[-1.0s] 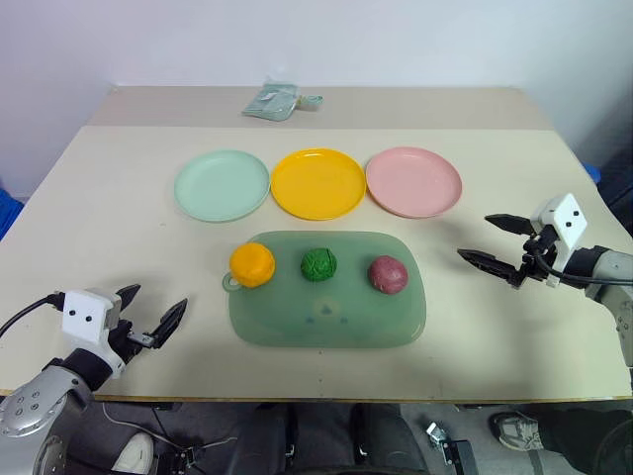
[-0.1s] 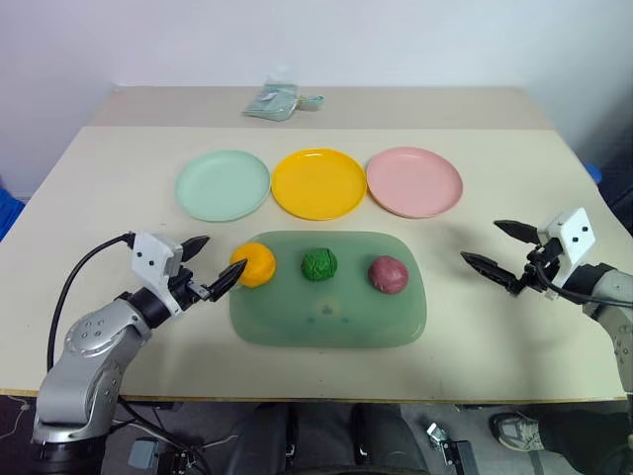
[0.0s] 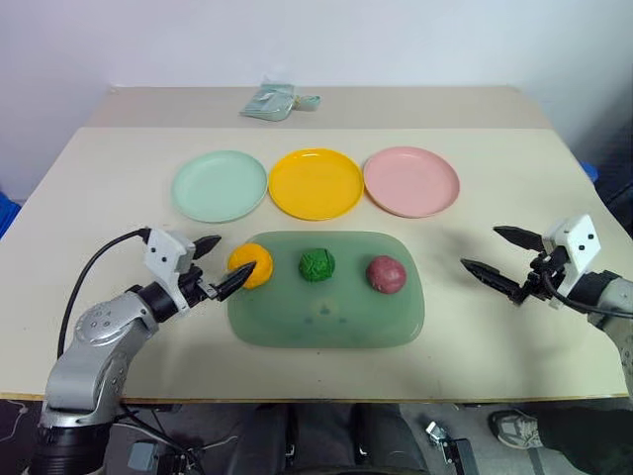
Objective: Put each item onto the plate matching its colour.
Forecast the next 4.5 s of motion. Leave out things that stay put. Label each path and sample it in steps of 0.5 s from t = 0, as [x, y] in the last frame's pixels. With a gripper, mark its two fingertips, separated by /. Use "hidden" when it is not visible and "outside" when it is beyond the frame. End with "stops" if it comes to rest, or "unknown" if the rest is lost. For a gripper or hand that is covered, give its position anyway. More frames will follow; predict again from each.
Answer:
orange fruit: [252, 265] [254, 260] [272, 173] [309, 180] [309, 183] [309, 183] [309, 183] [309, 183] [301, 184] [299, 184]
green toy cabbage: [318, 264] [318, 264] [328, 264] [328, 264] [328, 264] [327, 256] [210, 187] [206, 193] [199, 196] [198, 196]
purple-red round fruit: [388, 274] [388, 274] [397, 276] [397, 276] [397, 276] [397, 276] [397, 276] [397, 276] [394, 254] [408, 196]
left gripper: [222, 237]/[256, 262] [247, 245]/[271, 271] [264, 164]/[292, 177] [300, 175]/[328, 189] [304, 228]/[318, 264] [320, 243]/[329, 269] [199, 184]/[224, 191] [247, 201]/[275, 229] [286, 235]/[310, 274] [295, 240]/[320, 278]
right gripper: [493, 228]/[461, 260] [458, 245]/[429, 283] [445, 221]/[415, 258] [434, 219]/[403, 256] [428, 228]/[399, 266] [425, 242]/[400, 282] [418, 231]/[395, 270] [412, 240]/[386, 277] [405, 241]/[384, 263] [419, 191]/[397, 203]

